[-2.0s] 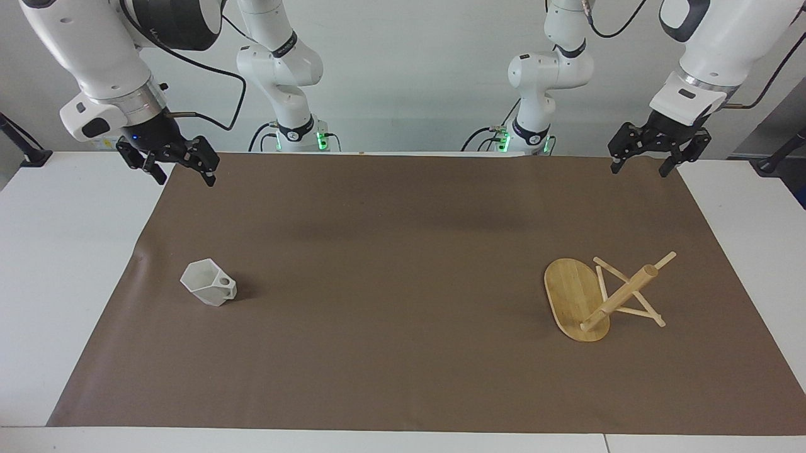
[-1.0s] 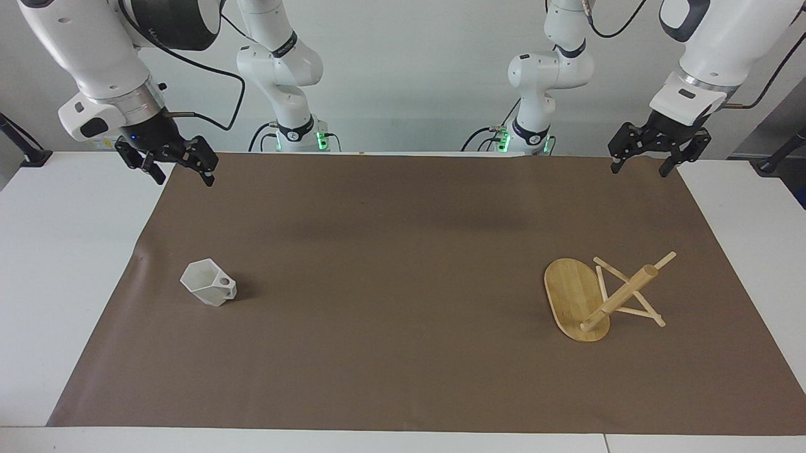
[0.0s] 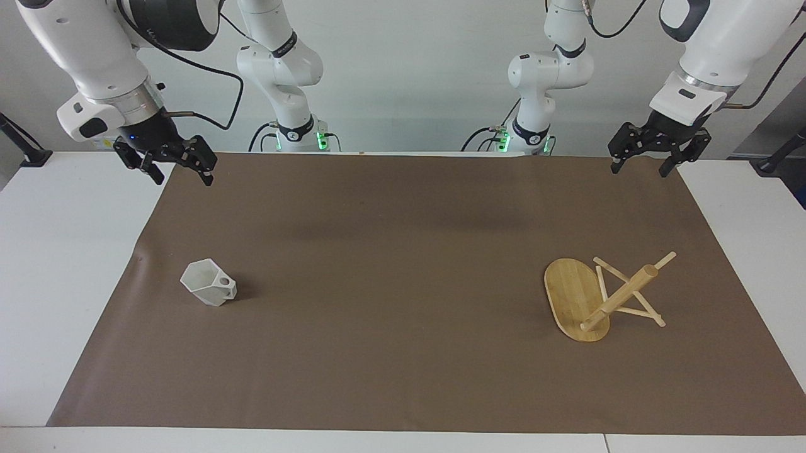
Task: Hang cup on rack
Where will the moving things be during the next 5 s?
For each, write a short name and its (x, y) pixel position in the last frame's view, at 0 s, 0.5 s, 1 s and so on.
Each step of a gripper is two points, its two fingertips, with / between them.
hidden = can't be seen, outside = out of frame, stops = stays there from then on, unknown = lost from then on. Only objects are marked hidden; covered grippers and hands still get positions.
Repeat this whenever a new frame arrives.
white faceted cup: (208, 282) (208, 282) (208, 282) (208, 282) (208, 282) (208, 282) (208, 282) (208, 282) (209, 281) (212, 278) (220, 267)
robot's right gripper: (158, 195)/(203, 196) (168, 230)/(211, 228) (161, 264)/(204, 259) (163, 280)/(204, 275) (171, 285)/(211, 280) (167, 281)/(206, 278) (170, 278)/(207, 278) (176, 278)/(208, 280) (189, 281)/(202, 282) (195, 281)/(197, 282) (200, 276)/(202, 276)

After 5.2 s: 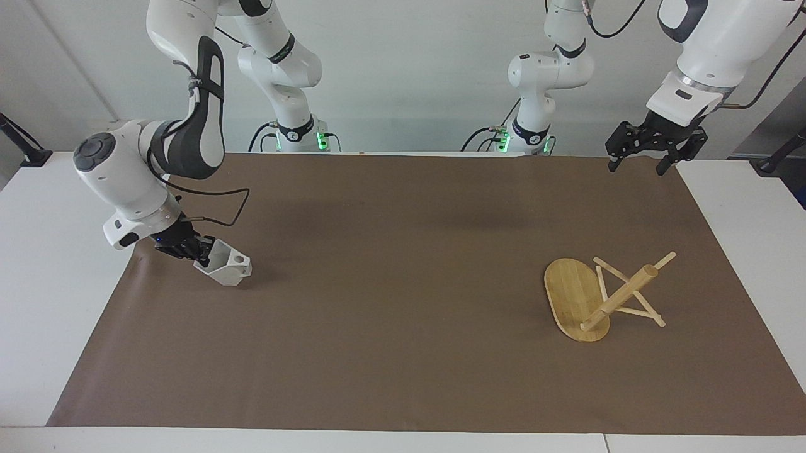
white faceted cup: (223, 263) (242, 238) (277, 208) (347, 171) (396, 151) (431, 151) (464, 153) (472, 154) stops
robot's left gripper: (614, 168)/(659, 170) (599, 151)/(640, 147) (558, 142)/(584, 123) (526, 155)/(530, 126) (518, 168)/(503, 135) (499, 163)/(481, 130) (496, 168)/(476, 136) (503, 176)/(482, 144) (499, 178)/(479, 146) (493, 180)/(475, 147) (487, 179)/(474, 154)
robot's right gripper: (208, 265)/(209, 265) (238, 227)/(239, 227) (277, 201)/(278, 201) (341, 173)/(343, 173) (394, 160)/(396, 159) (427, 164)/(428, 163) (451, 166)/(452, 165) stops

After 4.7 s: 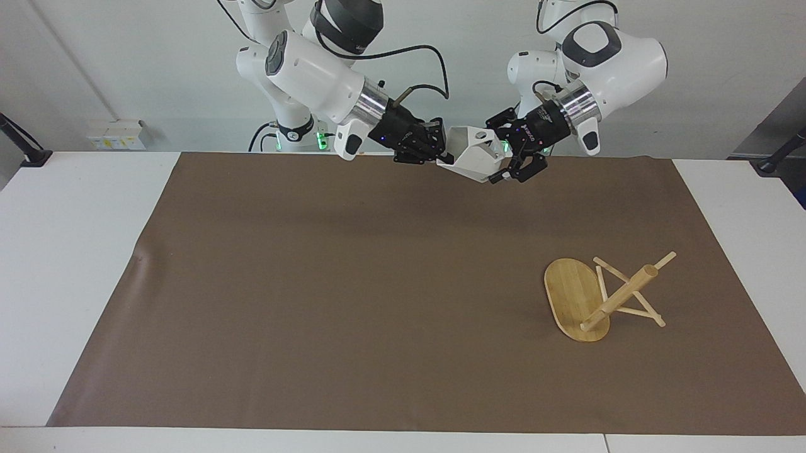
white faceted cup: (472, 154) (470, 151) (466, 150) (468, 153) (487, 166) (522, 195) (547, 222) (556, 245) (562, 258) (568, 262) (576, 267)
robot's left gripper: (491, 180)/(474, 148) (487, 179)/(474, 154) (480, 177)/(469, 152) (482, 179)/(471, 153) (507, 189)/(495, 163) (545, 208)/(526, 184) (571, 229)/(546, 208) (579, 248)/(551, 229) (583, 259)/(554, 241) (587, 263)/(557, 246) (591, 265)/(561, 249)
robot's right gripper: (450, 164)/(451, 163) (448, 163)/(450, 162) (440, 167)/(459, 154) (430, 170)/(462, 146) (411, 179)/(445, 156) (322, 217)/(362, 205) (249, 232)/(290, 225) (188, 229)/(233, 228) (165, 222)/(210, 224) (166, 212)/(210, 214) (171, 206)/(215, 208)

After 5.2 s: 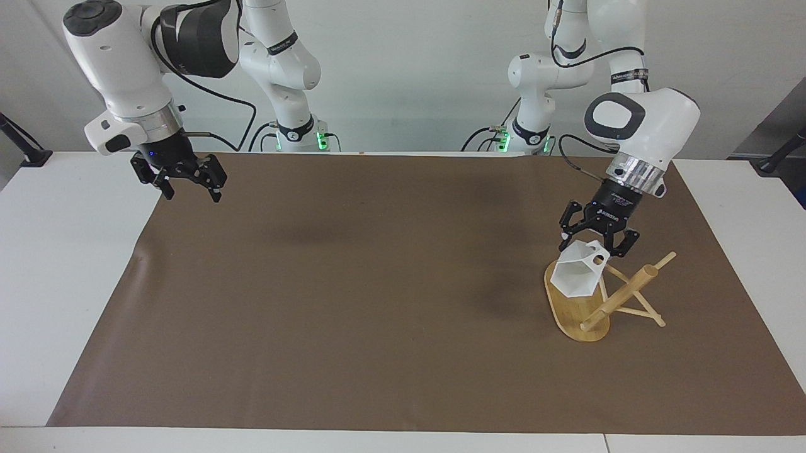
white faceted cup: (579, 269) (580, 272) (584, 275) (589, 280) (599, 290) stops
robot's left gripper: (594, 266)/(564, 251) (593, 269)/(564, 255) (597, 271)/(567, 257) (598, 271)/(568, 257) (607, 269)/(568, 250) (607, 251)/(570, 227) (624, 224)/(589, 197) (644, 205)/(621, 177) (640, 196)/(643, 172) (638, 190)/(663, 175) (628, 174)/(665, 167)
robot's right gripper: (175, 199)/(218, 201) (172, 184)/(217, 186) stops

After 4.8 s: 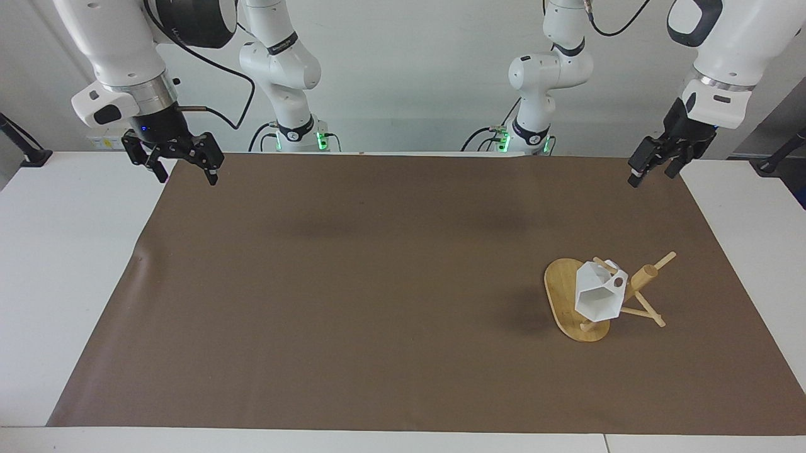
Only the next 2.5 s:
robot's left gripper: (636, 183)/(670, 174) (624, 154)/(666, 149) (612, 146)/(656, 144) stops

